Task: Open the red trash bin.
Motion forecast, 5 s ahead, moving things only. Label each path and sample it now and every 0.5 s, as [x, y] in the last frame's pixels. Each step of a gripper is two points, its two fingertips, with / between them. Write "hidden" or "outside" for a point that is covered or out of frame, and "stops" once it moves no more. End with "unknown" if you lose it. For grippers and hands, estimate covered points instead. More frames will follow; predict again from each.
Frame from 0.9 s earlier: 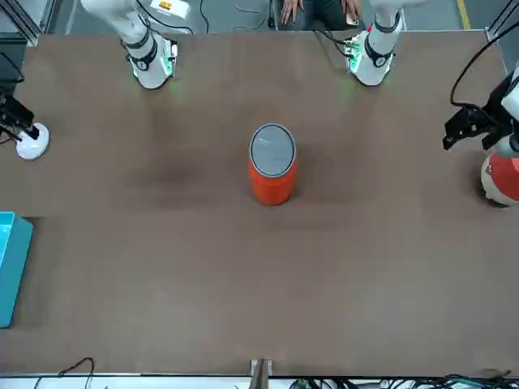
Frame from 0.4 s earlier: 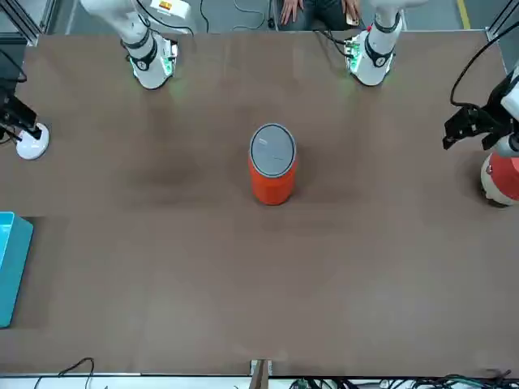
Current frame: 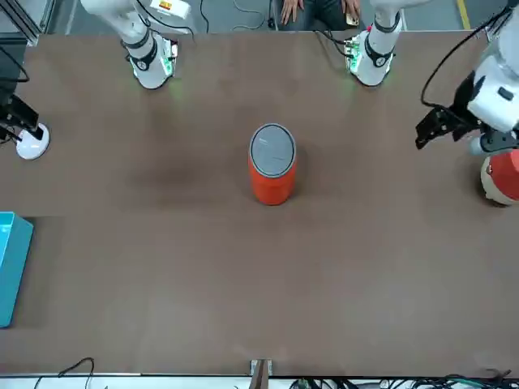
left gripper: [42, 136]/[40, 139] [52, 139]/[49, 143] [113, 129]/[110, 132] [169, 122]/[166, 124] [213, 126]/[210, 128] [244, 136]/[241, 137] [258, 138]/[256, 139] [268, 140]/[266, 141] [270, 143]/[268, 144] [268, 147]/[265, 148] [247, 155]/[243, 157]
right gripper: [416, 145]/[419, 149] [367, 140]/[371, 144] [321, 131]/[326, 135] [308, 146]/[313, 149] [304, 158]/[310, 160] [301, 163]/[307, 165] [300, 165]/[305, 167] stops

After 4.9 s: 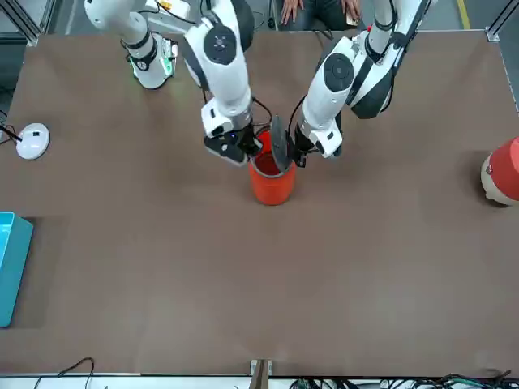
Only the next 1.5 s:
left gripper: [258, 154]/[255, 156] [201, 157]/[197, 160] [119, 161]/[115, 164] [43, 150]/[40, 153]
right gripper: [298, 166]/[303, 168] [298, 165]/[304, 166] [331, 165]/[338, 169] [375, 169]/[381, 174]

